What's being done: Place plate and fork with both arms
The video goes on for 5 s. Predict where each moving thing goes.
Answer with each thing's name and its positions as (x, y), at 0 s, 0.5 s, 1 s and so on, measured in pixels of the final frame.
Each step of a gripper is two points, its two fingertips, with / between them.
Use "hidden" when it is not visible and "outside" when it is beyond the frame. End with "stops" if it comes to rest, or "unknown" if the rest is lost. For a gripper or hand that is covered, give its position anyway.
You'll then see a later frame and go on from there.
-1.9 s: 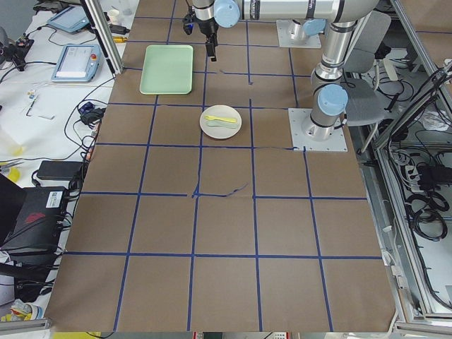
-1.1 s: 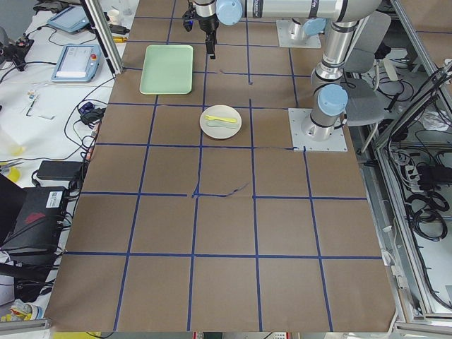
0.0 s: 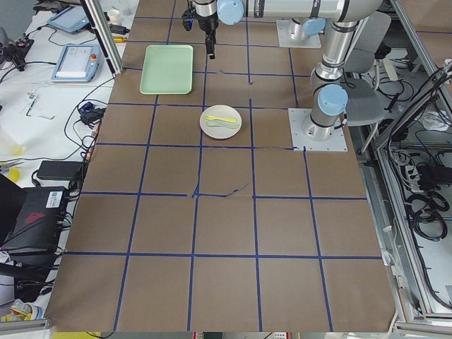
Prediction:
white round plate: (220, 122) (220, 122) (220, 122) (220, 122) (220, 122) (220, 122) (220, 122) (216, 120) (211, 118) hidden hidden
yellow plastic fork: (220, 119) (220, 119) (220, 119) (220, 119) (220, 119) (220, 119) (220, 119) (216, 118) (211, 117) hidden hidden
pale green spoon: (222, 124) (222, 124) (222, 124) (222, 124) (222, 124) (222, 124) (222, 124) (217, 123) (213, 122) hidden hidden
robot's left gripper: (213, 59)/(213, 45) (213, 60)/(214, 46) (213, 62)/(214, 48) (207, 96)/(207, 81) (212, 133)/(213, 117) (216, 142)/(218, 128) (218, 145)/(220, 132) (219, 141)/(219, 139) (211, 138)/(211, 137) (205, 128)/(205, 127) (188, 106)/(188, 105)

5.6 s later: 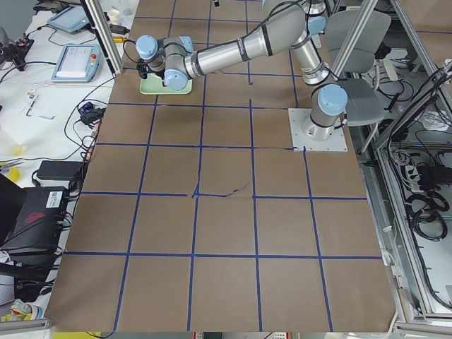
robot's left gripper: (169, 81)/(169, 80) (169, 81)/(169, 80) (171, 79)/(171, 79) (170, 82)/(170, 73) (173, 86)/(173, 71) (188, 76)/(190, 63) (199, 71)/(201, 58) (202, 72)/(203, 58) (204, 73)/(205, 59) stops
robot's right gripper: (216, 8)/outside (216, 8)/outside (216, 9)/outside (213, 9)/outside (198, 16)/(197, 6) (185, 28)/(185, 19) (181, 46)/(180, 40) (173, 55)/(173, 49) (173, 60)/(172, 55) (174, 64)/(173, 60) (175, 67)/(174, 63)

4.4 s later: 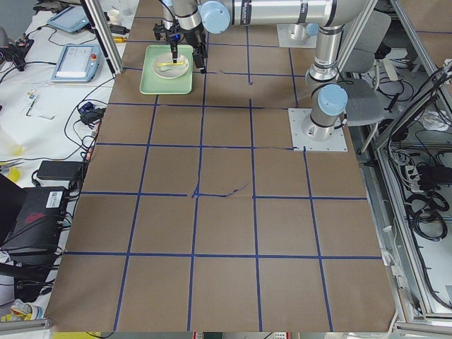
yellow plastic fork: (170, 64) (170, 62) (169, 60) (168, 58) (168, 55) stops
robot's left gripper: (205, 74)/(206, 60) (205, 75)/(206, 61) (205, 75)/(206, 61) (205, 75)/(206, 61) (205, 75)/(206, 61) (206, 75)/(206, 61) (206, 75)/(207, 61) (206, 75)/(206, 61) (203, 73)/(203, 58) (204, 66)/(204, 52) (204, 60)/(204, 47)
robot's right gripper: (174, 64)/(173, 60) (175, 66)/(174, 62) (174, 66)/(174, 64) (173, 62)/(173, 60) (171, 50)/(171, 48) (171, 49)/(171, 47) (172, 53)/(173, 50) (177, 43)/(178, 35) (190, 15)/(190, 5) (202, 1)/outside (208, 1)/outside

